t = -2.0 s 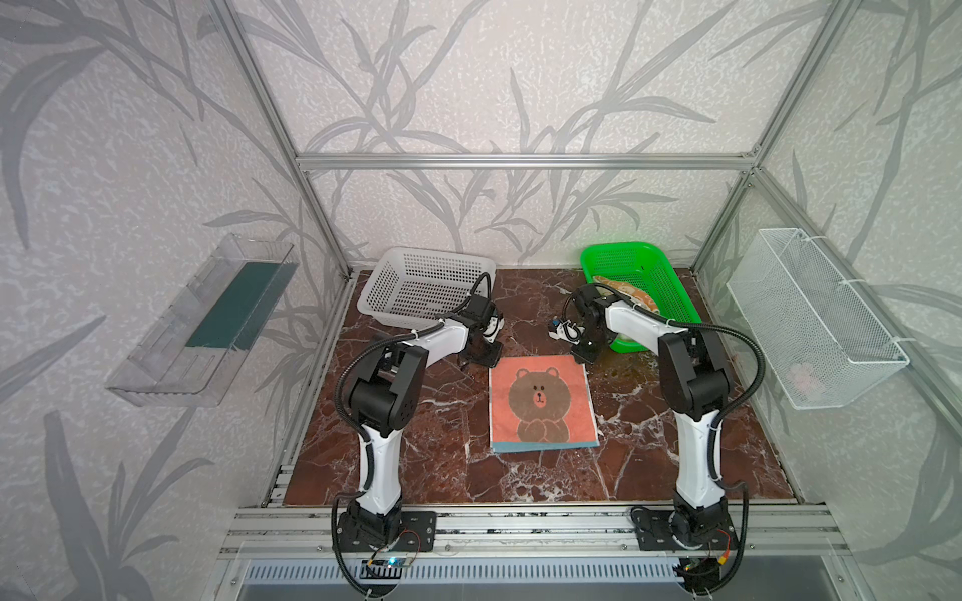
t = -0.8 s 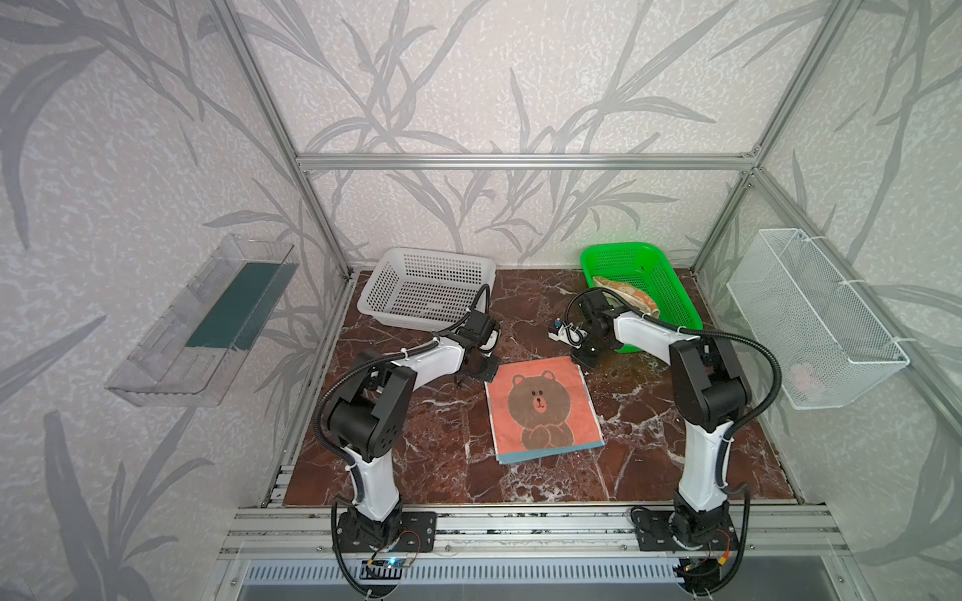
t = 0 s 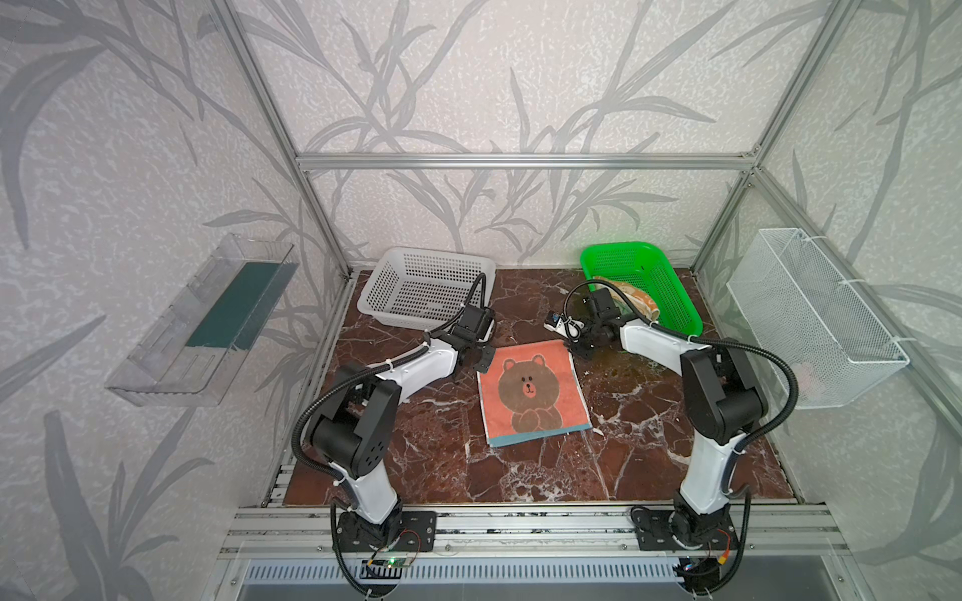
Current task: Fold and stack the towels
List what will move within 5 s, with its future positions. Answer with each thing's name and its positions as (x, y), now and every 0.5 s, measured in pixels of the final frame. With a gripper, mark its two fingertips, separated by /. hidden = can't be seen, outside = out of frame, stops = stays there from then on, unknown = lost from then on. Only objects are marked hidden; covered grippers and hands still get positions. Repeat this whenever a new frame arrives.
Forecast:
coral bear towel: (532, 392) (528, 386) (526, 371) (526, 372) (526, 374) (528, 378) (530, 383) (531, 387) stops
robot's left gripper: (477, 354)/(477, 354) (476, 346)/(476, 346) (475, 335)/(476, 335) (477, 335)/(477, 335) (478, 346)/(479, 346) (481, 355)/(482, 355) (481, 365)/(482, 365) (484, 375)/(484, 375) (485, 385)/(486, 386) (488, 392)/(488, 392) (479, 395)/(494, 402)
robot's right gripper: (566, 345)/(567, 344) (564, 341)/(565, 340) (564, 326)/(564, 325) (563, 324)/(564, 323) (568, 332)/(569, 331) (575, 348)/(575, 347) (579, 355)/(579, 354) (580, 374)/(580, 372) (582, 392)/(582, 390) (581, 398)/(582, 392) (581, 406)/(583, 392)

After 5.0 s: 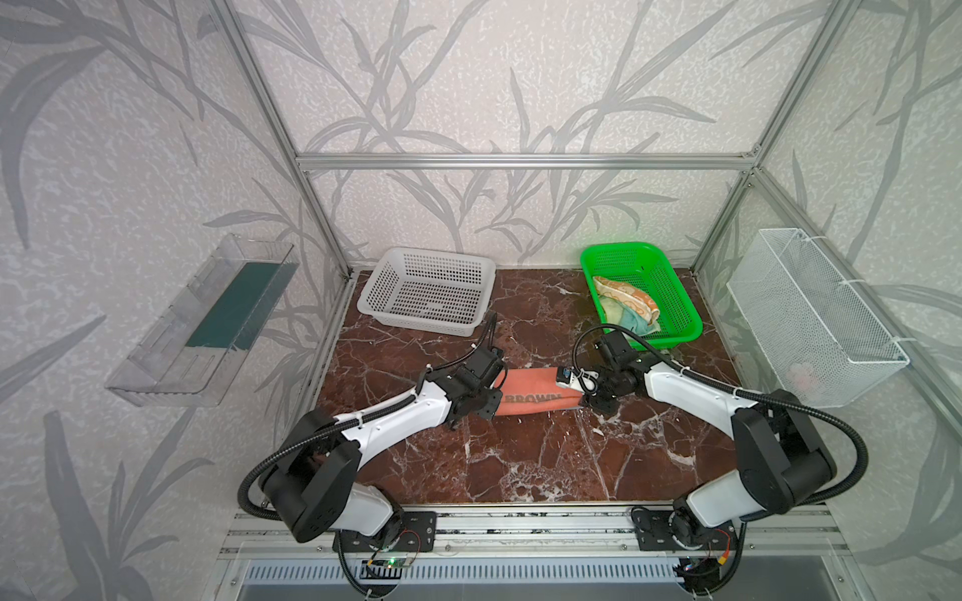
coral bear towel: (537, 391) (538, 392) (536, 393) (534, 393) (533, 393) (531, 391) (530, 388) (528, 379) (518, 358) (501, 330) (484, 302)
robot's left gripper: (479, 395)/(494, 402) (478, 389)/(496, 397) (454, 395)/(491, 397) (461, 405)/(495, 398) (479, 401)/(502, 395) (491, 396)/(504, 392) (493, 393)/(494, 393) (494, 367)/(494, 368) (500, 332)/(500, 332) (491, 293)/(492, 294) (466, 274)/(466, 275)
robot's right gripper: (581, 405)/(582, 392) (577, 387)/(585, 370) (560, 377)/(569, 370) (546, 393)/(557, 388) (545, 393)/(557, 390) (542, 391)/(553, 388) (537, 390)/(557, 384) (555, 365)/(589, 355) (576, 370)/(613, 363) (569, 372)/(605, 362) (562, 377)/(596, 367)

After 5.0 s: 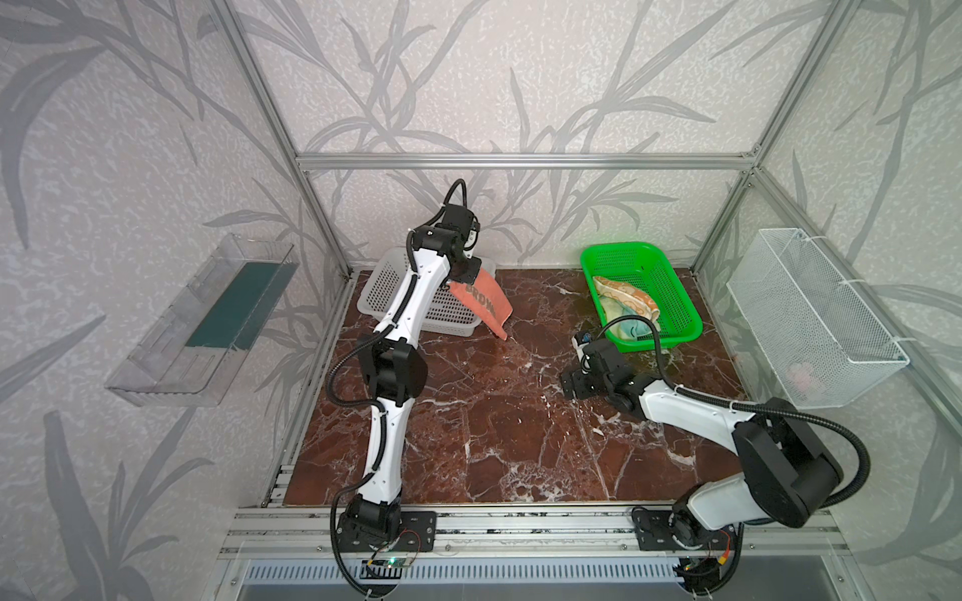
coral bear towel: (483, 300) (468, 301) (453, 302) (439, 302) (435, 301) stops
robot's left gripper: (464, 274)/(464, 274) (429, 266)/(430, 266) (425, 279)/(425, 280) (399, 275)/(422, 285) (389, 265)/(419, 276) (425, 261)/(458, 269) (467, 337)/(498, 346) (499, 356)/(529, 370) (508, 362)/(538, 377) stops
robot's right gripper: (562, 378)/(595, 367) (556, 380)/(588, 369) (554, 378)/(587, 366) (539, 373)/(571, 359) (537, 375)/(569, 360) (537, 371)/(568, 354) (546, 363)/(578, 346) (590, 319)/(629, 312) (639, 303)/(662, 303) (645, 310)/(651, 310) (649, 296)/(651, 296)

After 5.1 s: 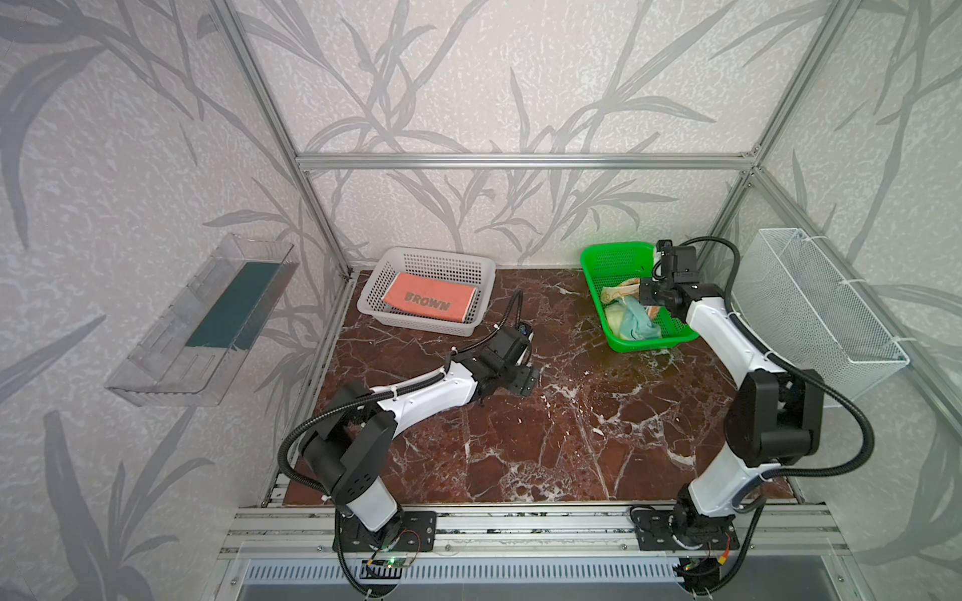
orange rabbit-print towel: (633, 296) (649, 279) (608, 318) (570, 352) (544, 370) stops
robot's left gripper: (504, 362)/(533, 377) (504, 363)/(533, 377) (497, 359)/(528, 374) (469, 355)/(505, 371) (474, 360)/(509, 376) (473, 357)/(507, 374) (478, 354)/(505, 379) (491, 348)/(511, 376) (498, 354)/(513, 381) (506, 364)/(515, 382) (509, 370)/(513, 379)
robot's right gripper: (654, 288)/(655, 288) (670, 252)/(672, 252) (620, 268)/(621, 267) (577, 330)/(578, 329) (539, 356)/(543, 354) (522, 358)/(535, 351) (531, 354)/(549, 343) (551, 357)/(571, 346) (562, 377)/(577, 358) (576, 377)/(580, 355) (579, 390)/(575, 368)

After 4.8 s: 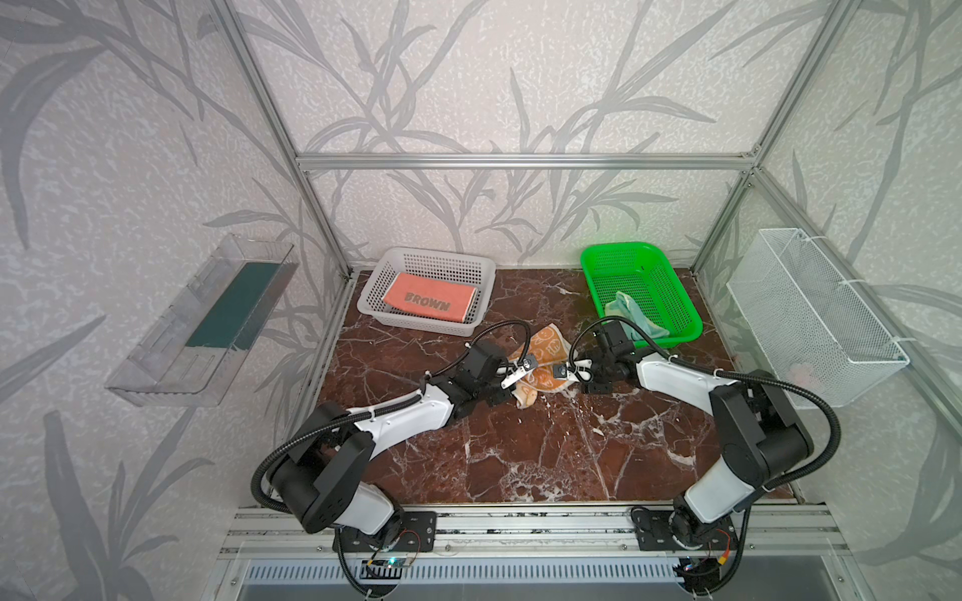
orange rabbit-print towel: (544, 367) (543, 367) (541, 366) (537, 366) (532, 374) (526, 382) (518, 380) (510, 375) stops
robot's left gripper: (509, 369)/(515, 381) (508, 371)/(510, 375) (508, 372)/(508, 373) (502, 373)/(502, 373) (498, 371)/(498, 371) (479, 372)/(479, 373) (472, 358)/(472, 358) (478, 354)/(479, 354) (470, 363)/(471, 363) stops
robot's right gripper: (578, 387)/(577, 366) (576, 388)/(572, 368) (574, 376)/(572, 370) (572, 378)/(572, 377) (568, 366)/(568, 365) (553, 353)/(552, 352) (566, 356)/(566, 355) (561, 396)/(562, 380) (538, 408)/(538, 389) (529, 410)/(528, 392) (523, 406)/(522, 390)

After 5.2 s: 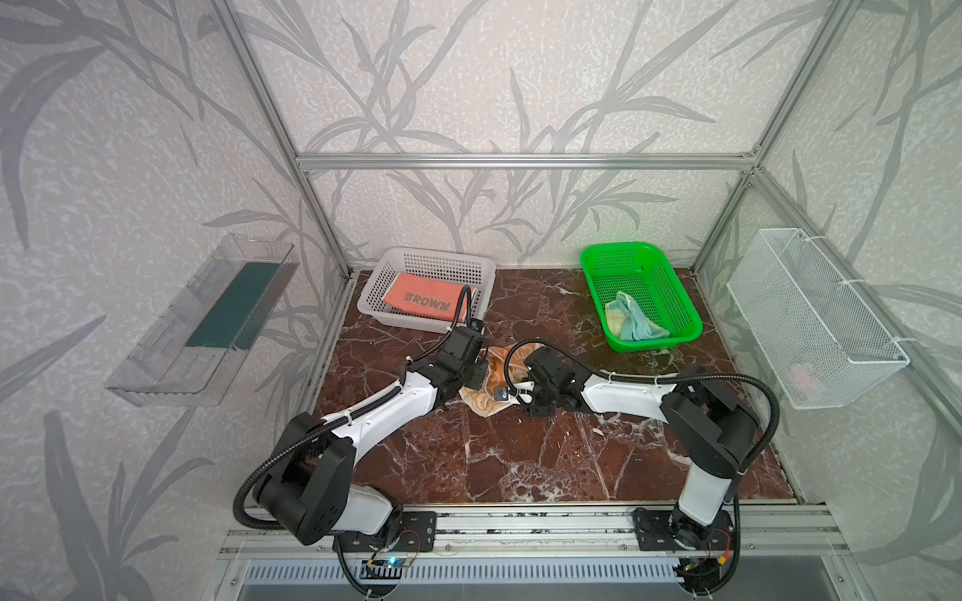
orange rabbit-print towel: (505, 377) (500, 378) (524, 344) (545, 307) (549, 335) (550, 378) (551, 383) (550, 383) (537, 374) stops
robot's left gripper: (471, 363)/(471, 363) (469, 361)/(469, 361) (486, 296)/(486, 296) (498, 262)/(499, 262) (490, 288)/(490, 288) (485, 317)/(486, 318) (482, 328)/(482, 329) (484, 327)/(484, 328) (488, 288)/(489, 288) stops
robot's right gripper: (521, 404)/(521, 390) (521, 390)/(522, 389) (567, 288)/(568, 287) (609, 252)/(610, 251) (625, 283)/(627, 282) (631, 311)/(632, 309) (629, 325)/(630, 323) (629, 329)/(630, 328) (603, 303)/(605, 302) (579, 302)/(580, 301) (574, 302)/(575, 301)

